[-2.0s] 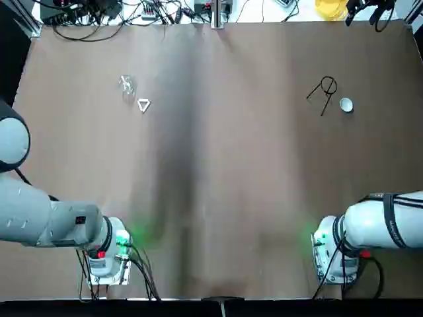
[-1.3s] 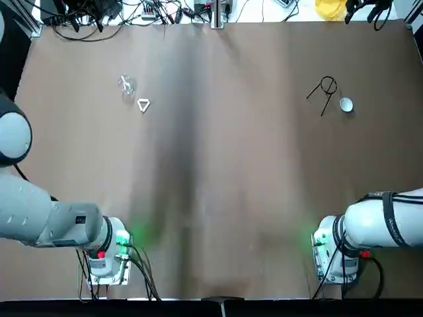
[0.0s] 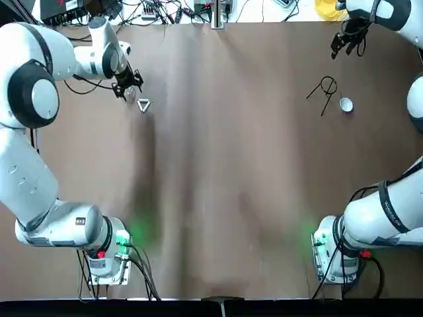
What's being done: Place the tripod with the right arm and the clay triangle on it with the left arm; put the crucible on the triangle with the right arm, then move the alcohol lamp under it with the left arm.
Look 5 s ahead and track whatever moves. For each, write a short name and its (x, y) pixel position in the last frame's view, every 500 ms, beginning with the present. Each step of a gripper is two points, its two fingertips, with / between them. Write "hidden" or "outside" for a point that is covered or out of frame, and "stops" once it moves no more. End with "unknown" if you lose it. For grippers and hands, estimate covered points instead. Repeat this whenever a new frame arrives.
black wire tripod: (325, 93) (325, 93) (325, 93) (325, 93) (325, 93) (325, 93) (325, 93) (324, 91) (311, 73) (288, 63) (259, 69)
white clay triangle: (143, 105) (143, 105) (143, 105) (143, 105) (142, 105) (142, 105) (140, 91) (140, 80) (148, 74) (156, 67) (162, 62)
left gripper: (126, 101)/(141, 92) (130, 107)/(143, 99) (133, 111)/(144, 104) (135, 113)/(144, 106) (138, 111)/(143, 107) (139, 110)/(142, 108) (138, 97)/(140, 94) (140, 85)/(143, 82) (148, 76)/(151, 73) (156, 68)/(160, 65) (162, 61)/(165, 58)
right gripper: (333, 59)/(348, 55) (331, 70)/(344, 65) (332, 77)/(343, 74) (331, 80)/(339, 79) (331, 82)/(336, 81) (331, 83)/(335, 83) (331, 84)/(335, 84) (332, 83)/(336, 82) (319, 66)/(323, 66) (296, 57)/(300, 57) (267, 65)/(271, 65)

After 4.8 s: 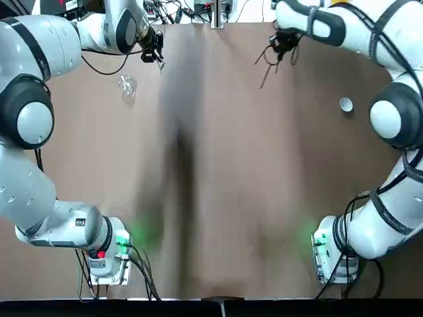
black wire tripod: (269, 64) (245, 76) (228, 86) (221, 92) stops
white clay triangle: (160, 63) (164, 60) (168, 58) (170, 58) (171, 56) (170, 55) (170, 53) (172, 50) (185, 46) (207, 52) (221, 59)
left gripper: (160, 63)/(163, 59) (164, 59)/(167, 55) (168, 56)/(171, 53) (170, 56)/(173, 53) (171, 55)/(174, 52) (170, 54)/(173, 51) (170, 51)/(174, 48) (172, 48)/(175, 45) (184, 44)/(187, 41) (208, 51)/(211, 48) (222, 57)/(225, 54)
right gripper: (278, 59)/(281, 59) (252, 73)/(255, 73) (234, 83)/(237, 83) (227, 90)/(230, 90) (225, 93)/(228, 93) (220, 91)/(230, 92) (229, 73)/(242, 75) (248, 46)/(260, 50) (312, 34)/(325, 38) (346, 59)/(358, 62) (356, 83)/(366, 87)

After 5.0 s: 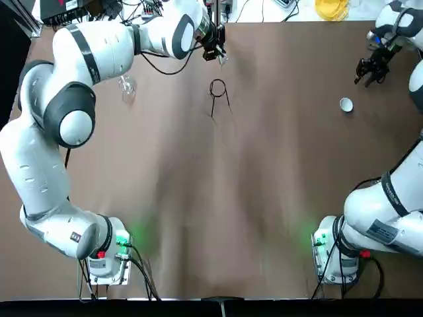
white clay triangle: (221, 59) (223, 64) (223, 68) (222, 71) (221, 75) (220, 81) stops
white crucible: (346, 105) (346, 105) (346, 105) (347, 105) (347, 105) (345, 105) (325, 92) (299, 77) (275, 63) (253, 60) (235, 63)
left gripper: (222, 57)/(225, 54) (223, 62)/(226, 59) (223, 67)/(227, 63) (223, 70)/(226, 67) (221, 75)/(225, 72) (219, 82)/(222, 79) (217, 85)/(222, 80) (215, 86)/(222, 78) (213, 87)/(221, 77) (201, 78)/(213, 61) (166, 61)/(180, 44)
right gripper: (356, 83)/(366, 87) (353, 98)/(362, 101) (350, 104)/(357, 106) (351, 106)/(355, 108) (350, 106)/(353, 108) (349, 105)/(352, 106) (329, 92)/(332, 94) (304, 78)/(307, 79) (280, 64)/(282, 65) (258, 63)/(261, 64) (240, 66)/(242, 68)

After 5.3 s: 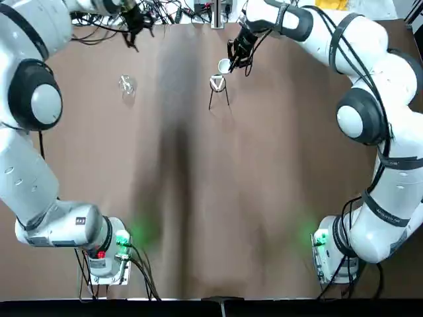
white crucible: (225, 66) (219, 71) (217, 75) (217, 78) stops
left gripper: (138, 52)/(153, 37) (100, 47)/(117, 35) (78, 49)/(95, 41) (74, 55)/(89, 50) (79, 59)/(91, 56) (88, 66)/(97, 64) (97, 74)/(103, 70) (107, 84)/(107, 71) (113, 87)/(113, 71) (118, 90)/(118, 71) (125, 91)/(123, 73)
right gripper: (229, 69)/(232, 71) (223, 75)/(226, 76) (221, 79)/(223, 80) (221, 81)/(223, 83) (220, 82)/(223, 83) (219, 81)/(224, 83) (219, 79)/(226, 83) (226, 74)/(232, 79) (250, 59)/(257, 63) (276, 44)/(283, 47) (318, 24)/(329, 27)

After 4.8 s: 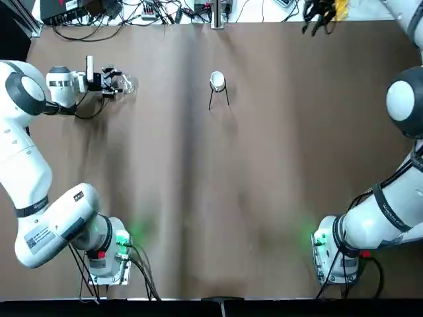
clear glass alcohol lamp: (128, 84) (130, 83) (130, 83) (129, 82) (137, 77) (145, 72) (168, 70) (187, 71) (197, 75) (203, 82) (204, 86)
left gripper: (123, 91)/(122, 73) (128, 92)/(125, 73) (132, 90)/(129, 73) (132, 90)/(129, 73) (139, 86)/(138, 69) (148, 81)/(147, 64) (171, 81)/(171, 62) (191, 81)/(190, 61) (201, 85)/(199, 65) (206, 91)/(204, 73) (208, 95)/(206, 77)
right gripper: (303, 33)/(313, 36) (338, 11)/(351, 14) (338, 3)/(362, 5) outside outside (353, 7)/(379, 9) (357, 10)/(383, 12) (358, 14)/(383, 16) stops

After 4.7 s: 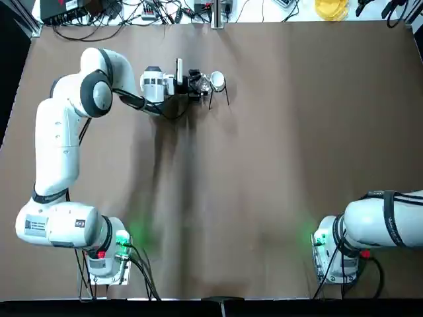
clear glass alcohol lamp: (204, 85) (204, 87) (204, 89) (204, 90) (204, 91) (205, 91) (205, 91) (206, 91) (206, 91) (208, 91) (210, 91)
left gripper: (208, 94)/(206, 75) (208, 96)/(206, 77) (208, 98)/(206, 80) (207, 100)/(206, 80) (206, 101)/(205, 80) (205, 102)/(203, 82) (202, 102)/(201, 83) (197, 98)/(196, 80) (198, 92)/(197, 79) (200, 90)/(199, 80) (201, 89)/(201, 82)

